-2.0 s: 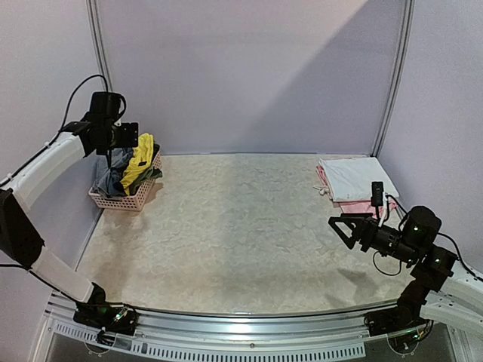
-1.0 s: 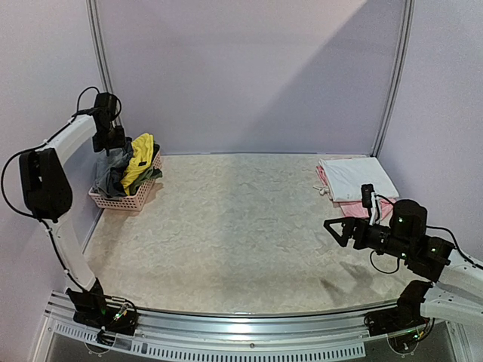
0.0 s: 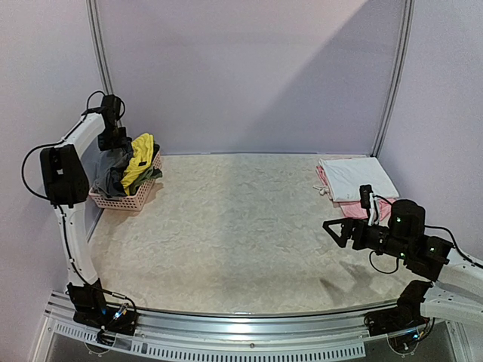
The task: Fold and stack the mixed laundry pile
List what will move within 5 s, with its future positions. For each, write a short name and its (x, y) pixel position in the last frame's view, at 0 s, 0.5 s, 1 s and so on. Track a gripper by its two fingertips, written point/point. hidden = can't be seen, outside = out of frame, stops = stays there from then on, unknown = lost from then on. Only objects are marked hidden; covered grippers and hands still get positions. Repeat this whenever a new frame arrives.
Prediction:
grey button-up shirt: (112, 172) (112, 172) (115, 167) (122, 156) (129, 144) (174, 185) (212, 220) (212, 220) (212, 220) (214, 220) (207, 215)
robot's left gripper: (108, 148)/(121, 146) (115, 148)/(115, 148) (103, 132)/(103, 132) (92, 92)/(92, 92) (121, 67)/(121, 67) (251, 193)/(265, 200) (189, 198)/(217, 206) (138, 226)/(160, 224) (130, 226)/(142, 219) (146, 212)/(146, 212) (150, 162)/(150, 162)
robot's right gripper: (324, 225)/(341, 224) (323, 225)/(341, 224) (323, 226)/(340, 226) (322, 227)/(339, 226) (321, 228)/(338, 227) (324, 225)/(340, 225) (323, 225)/(339, 225) (305, 237)/(322, 235) (284, 247)/(304, 241) (278, 250)/(299, 244) (246, 269)/(267, 255)

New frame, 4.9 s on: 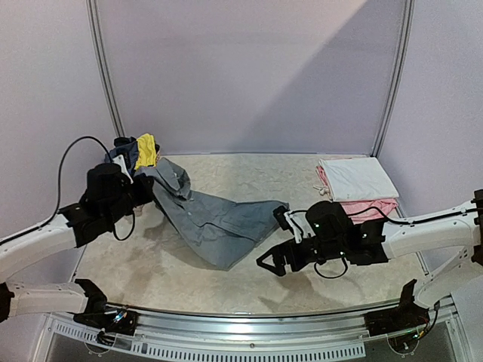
grey button-up shirt: (213, 217) (190, 210) (191, 208) (198, 222) (211, 244) (226, 268) (232, 278) stops
robot's left gripper: (152, 180)/(152, 180) (172, 131)/(172, 131) (174, 129)/(174, 129) (160, 130)/(160, 130) (151, 124)/(151, 124) (177, 197)/(177, 197) (145, 201)/(173, 208) (156, 266)/(176, 274) (163, 279)/(184, 287) (178, 277)/(178, 277) (182, 211)/(182, 211)
robot's right gripper: (257, 262)/(278, 252) (225, 273)/(248, 251) (190, 253)/(216, 238) (212, 243)/(213, 242) (261, 185)/(262, 185) (278, 232)/(280, 232) (287, 223)/(303, 221) (270, 256)/(287, 245) (270, 263)/(287, 252) (265, 271)/(283, 259) (240, 284)/(258, 272)

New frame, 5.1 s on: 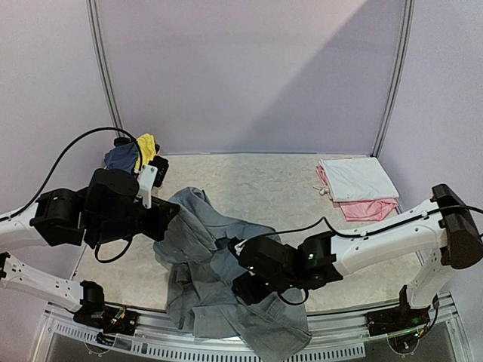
grey button-up shirt: (230, 275) (229, 275) (232, 275) (241, 270) (242, 269) (240, 261) (244, 264) stops
robot's left gripper: (179, 209)/(179, 209) (165, 216)/(165, 216) (164, 216)/(164, 216) (168, 204)/(168, 204) (168, 201)/(168, 201) (110, 169)/(110, 169) (134, 177)/(134, 177) (149, 177)/(149, 177) (152, 177)/(152, 177) stops
robot's right gripper: (233, 290)/(251, 278) (232, 299)/(247, 289) (258, 283)/(259, 282) (309, 260)/(318, 255) (327, 264)/(328, 263) (344, 238)/(350, 239) (324, 227)/(345, 227) (337, 241)/(361, 241) (322, 262)/(338, 262) (324, 257)/(334, 257) (323, 249)/(328, 249)

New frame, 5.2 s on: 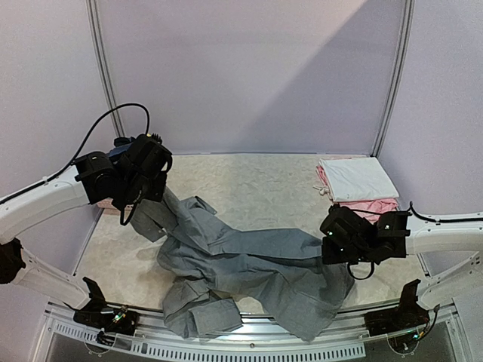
grey button-up shirt: (245, 265) (248, 255) (252, 209) (256, 226) (260, 241) (261, 246) (261, 246) (261, 246) (247, 238) (236, 231) (236, 231)
robot's left gripper: (152, 180)/(152, 180) (133, 156)/(133, 156) (62, 78)/(62, 78) (149, 45)/(149, 45) (169, 172)/(192, 173) (170, 172)/(191, 175) (181, 208)/(195, 211) (191, 211)/(194, 212) (182, 184)/(182, 184) (177, 174)/(178, 174) (160, 160)/(183, 163)
robot's right gripper: (326, 249)/(327, 249) (335, 209)/(336, 208) (371, 113)/(372, 113) (345, 113)/(346, 113) (305, 164)/(328, 169) (301, 171)/(325, 174) (301, 193)/(326, 195) (305, 199)/(330, 200) (307, 196)/(332, 197) (296, 198)/(320, 199) (299, 205)/(324, 204)

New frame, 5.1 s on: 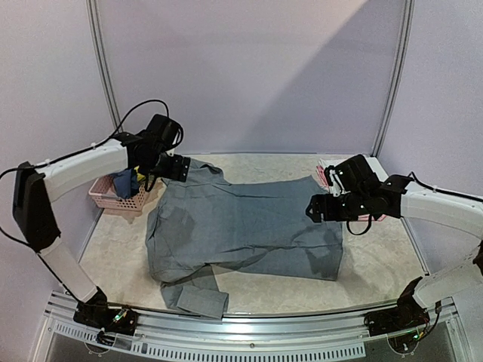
grey button-up shirt: (236, 231) (236, 231) (236, 231) (236, 231) (236, 230) (238, 227) (238, 227) (239, 226) (239, 225) (241, 224) (242, 220)
robot's left gripper: (157, 166)/(185, 172) (165, 220)/(190, 236) (183, 272)/(203, 295) (173, 286)/(194, 303) (188, 302)/(188, 302) (190, 263)/(190, 263) (166, 209)/(166, 209) (161, 195)/(161, 195) (163, 194)/(163, 194) (170, 190)/(170, 190) (171, 168)/(171, 168)
robot's right gripper: (306, 212)/(332, 211) (319, 245)/(347, 245) (322, 264)/(350, 264) (324, 268)/(352, 270) (323, 268)/(351, 270) (325, 267)/(346, 270) (328, 274)/(341, 275) (334, 278)/(349, 279) (330, 274)/(339, 274) (342, 264)/(342, 264) (347, 254)/(347, 254)

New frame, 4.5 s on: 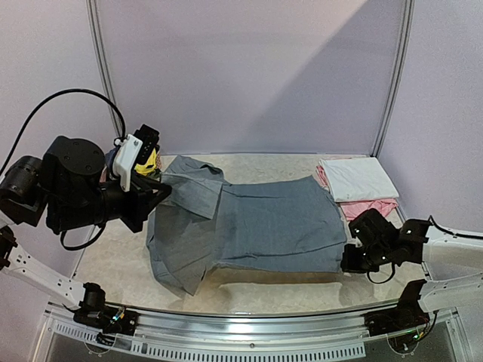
grey button-up shirt: (241, 224) (242, 220) (242, 223) (239, 216) (240, 214) (242, 215) (242, 215) stops
robot's left gripper: (170, 190)/(170, 190) (171, 168)/(171, 168) (187, 207)/(187, 207) (180, 157)/(180, 157) (190, 143)/(190, 143) (211, 145)/(211, 145) (215, 152)/(215, 152) (190, 145)/(210, 158) (180, 189)/(201, 198) (171, 238)/(186, 246) (163, 243)/(178, 250)
robot's right gripper: (342, 264)/(342, 264) (347, 254)/(347, 254) (346, 258)/(347, 258) (346, 233)/(347, 233) (344, 224)/(345, 224) (341, 221)/(341, 221) (332, 220)/(341, 221) (324, 200)/(341, 203) (285, 192)/(305, 191) (238, 190)/(254, 181) (238, 208)/(245, 189)

